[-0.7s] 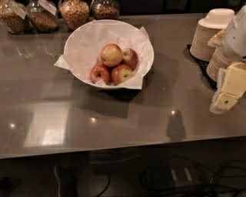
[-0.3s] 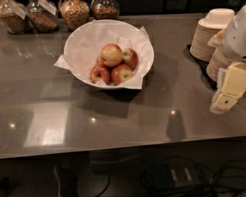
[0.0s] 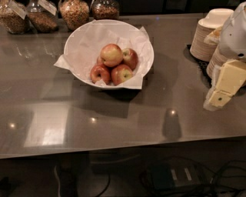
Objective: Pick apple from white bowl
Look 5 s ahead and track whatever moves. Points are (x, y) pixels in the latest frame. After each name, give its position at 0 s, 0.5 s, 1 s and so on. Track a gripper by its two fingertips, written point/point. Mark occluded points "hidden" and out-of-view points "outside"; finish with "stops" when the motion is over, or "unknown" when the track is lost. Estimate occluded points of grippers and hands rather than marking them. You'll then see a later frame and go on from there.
robot gripper: (208, 109)/(204, 41) (182, 99)/(186, 37) (154, 89)/(167, 34) (130, 81)/(151, 33) (120, 77)/(142, 32) (118, 78)/(140, 34) (110, 74)/(132, 37) (103, 68)/(124, 39) (101, 64)/(116, 41) (101, 62)/(115, 42) (102, 60)/(114, 43)

